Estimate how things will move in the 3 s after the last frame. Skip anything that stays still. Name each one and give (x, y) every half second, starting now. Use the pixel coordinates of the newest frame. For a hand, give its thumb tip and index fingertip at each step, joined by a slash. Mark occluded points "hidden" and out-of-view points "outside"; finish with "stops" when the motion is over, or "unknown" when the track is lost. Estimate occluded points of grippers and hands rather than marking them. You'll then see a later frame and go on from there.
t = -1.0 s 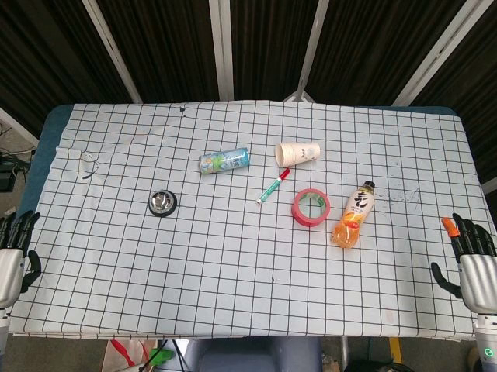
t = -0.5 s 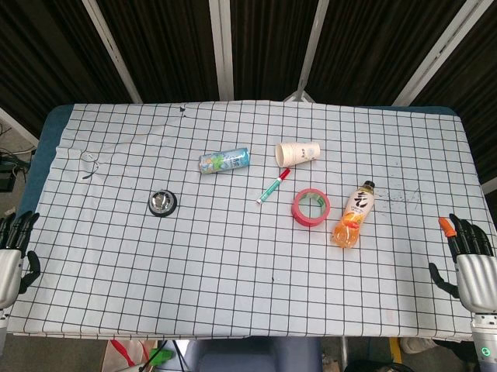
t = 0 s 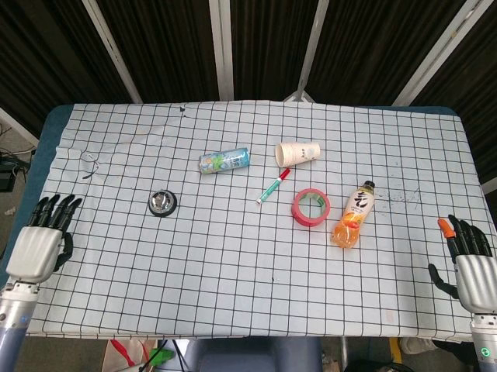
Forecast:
left robot hand: (68, 233)/(81, 199) (121, 204)/(136, 175) (149, 206)/(163, 180) (165, 212)/(179, 185) (154, 210)/(167, 183) (79, 227)/(90, 191) (36, 243)/(44, 206)
right robot hand: (430, 264)/(440, 220) (433, 263)/(444, 219) (436, 263)/(448, 219) (440, 263)/(454, 218) (439, 264)/(451, 218) (434, 265)/(445, 220) (429, 265)/(438, 221)

